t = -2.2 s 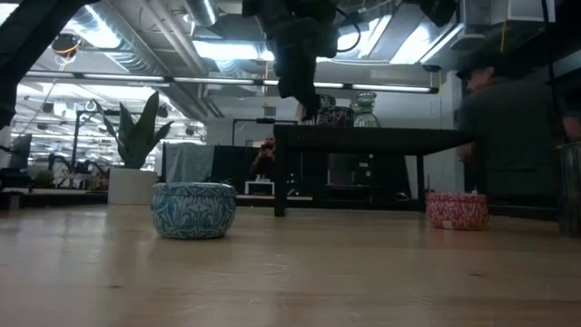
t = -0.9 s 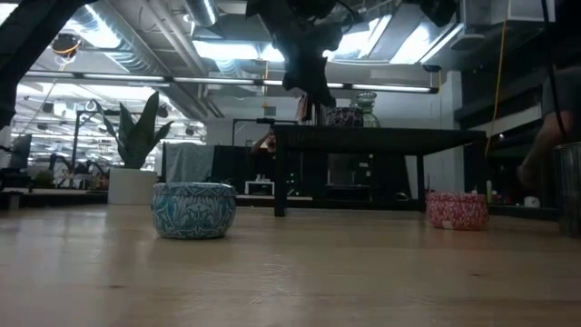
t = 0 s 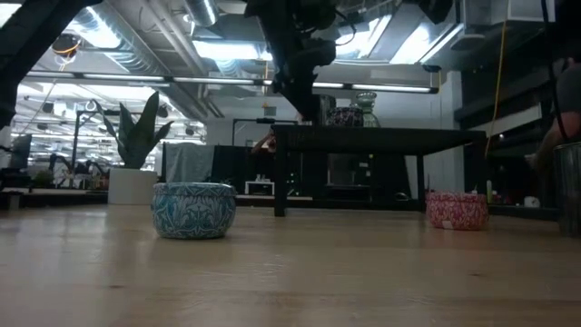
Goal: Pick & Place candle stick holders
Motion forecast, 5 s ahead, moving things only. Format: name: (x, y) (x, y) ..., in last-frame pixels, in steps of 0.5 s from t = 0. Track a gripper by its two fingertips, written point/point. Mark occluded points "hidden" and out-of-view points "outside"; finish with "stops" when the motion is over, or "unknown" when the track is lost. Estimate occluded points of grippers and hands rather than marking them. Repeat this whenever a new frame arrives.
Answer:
robot's left gripper: (311, 119)/(311, 119) (329, 113)/(329, 113) (346, 102)/(346, 102) (357, 61)/(357, 61) (337, 5)/(337, 5) outside outside stops
robot's right gripper: outside outside outside outside outside outside (382, 7)/(381, 9) (368, 28)/(365, 41) (355, 50)/(354, 70) (349, 80)/(346, 95) (350, 90)/(348, 102)

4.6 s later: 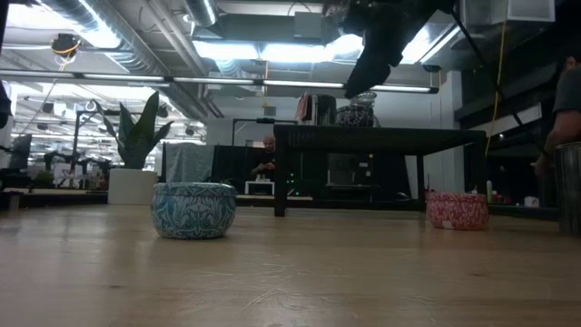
dark floral patterned candle tin: (355, 117) (355, 117) (355, 117) (355, 117) (355, 117) (355, 117) (354, 117) (356, 117) (381, 100) (409, 79) (419, 80)
robot's right gripper: (349, 86)/(346, 99) (350, 90)/(348, 102) (369, 78)/(365, 90) (354, 91)/(350, 99) (351, 108)/(350, 113) (351, 109)/(351, 115) (352, 117)/(352, 122) (352, 117)/(351, 122) (383, 90)/(382, 102) (404, 74)/(405, 83) (418, 73)/(424, 78)

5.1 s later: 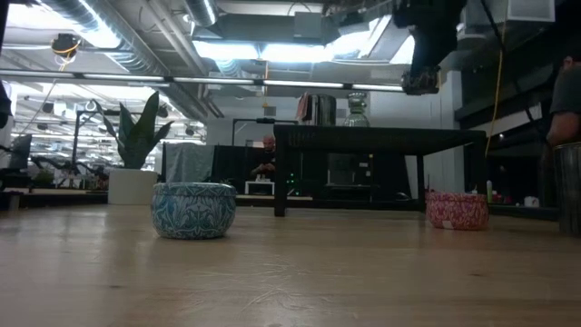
dark floral patterned candle tin: (420, 82) (410, 103) (409, 121) hidden hidden hidden hidden hidden hidden hidden hidden
robot's right gripper: (414, 78)/(422, 82) (405, 101)/(416, 105) (400, 121)/(412, 126) (400, 133)/(414, 138) (398, 132)/(412, 138) (395, 129)/(410, 135) (389, 93)/(399, 106) (397, 81)/(399, 97) (428, 61)/(428, 79) (451, 25)/(447, 51) outside/(475, 36)

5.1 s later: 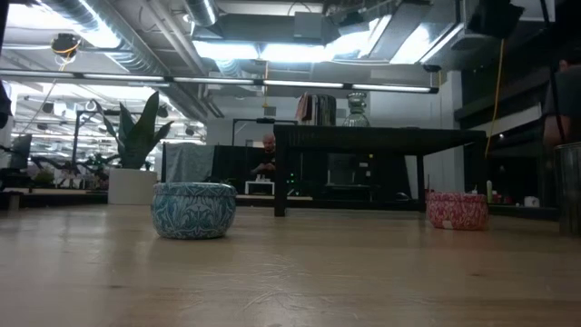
robot's left gripper: outside outside outside outside outside (258, 28)/(249, 1) (241, 69)/(216, 36) (232, 89)/(183, 62) (228, 147)/(175, 128) (208, 213)/(155, 216) (213, 204)/(171, 203)
robot's right gripper: outside/(486, 33) outside/(520, 31) (567, 30)/(534, 69) (553, 58)/(520, 93) (524, 50)/(496, 87) (498, 44)/(475, 81) (491, 47)/(474, 82) (483, 48)/(468, 82) stops

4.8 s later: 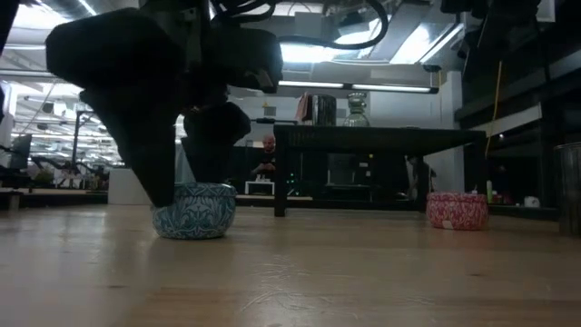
blue patterned candle tin: (193, 211) (192, 211) (187, 209) (244, 137) (290, 76) (301, 92) (305, 101) (309, 110) stops
robot's left gripper: (210, 206)/(162, 206) (208, 204)/(170, 202) (202, 205)/(167, 198) (249, 143)/(241, 121) (287, 88)/(295, 60) (294, 97)/(310, 80) (295, 115)/(312, 102) (299, 119)/(317, 107) (302, 107)/(321, 92) (271, 99)/(281, 91) (270, 97)/(271, 97)

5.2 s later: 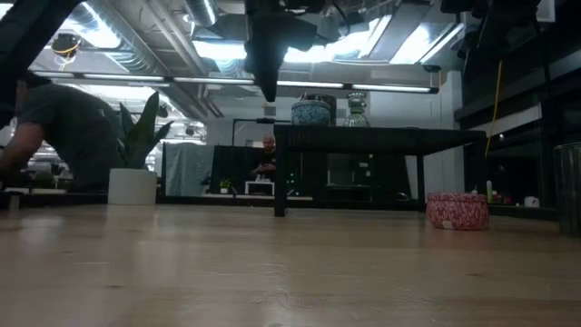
blue patterned candle tin: (310, 114) (311, 114) (349, 118) (354, 118) (360, 119) (374, 119) stops
robot's left gripper: (270, 101)/(270, 101) (281, 129)/(281, 129) (330, 120)/(330, 120) (345, 110)/(345, 110) (326, 121)/(326, 121) (351, 116)/(351, 116) (367, 97)/(367, 97) (336, 36)/(336, 36) outside outside outside
robot's right gripper: (484, 50)/(468, 82) (483, 49)/(467, 82) (482, 49)/(468, 82) (482, 49)/(467, 82) (478, 51)/(466, 83) (477, 51)/(466, 83) (476, 52)/(465, 83) (458, 44)/(450, 77) (445, 43)/(438, 73) (413, 45)/(420, 74) (388, 89)/(398, 102)

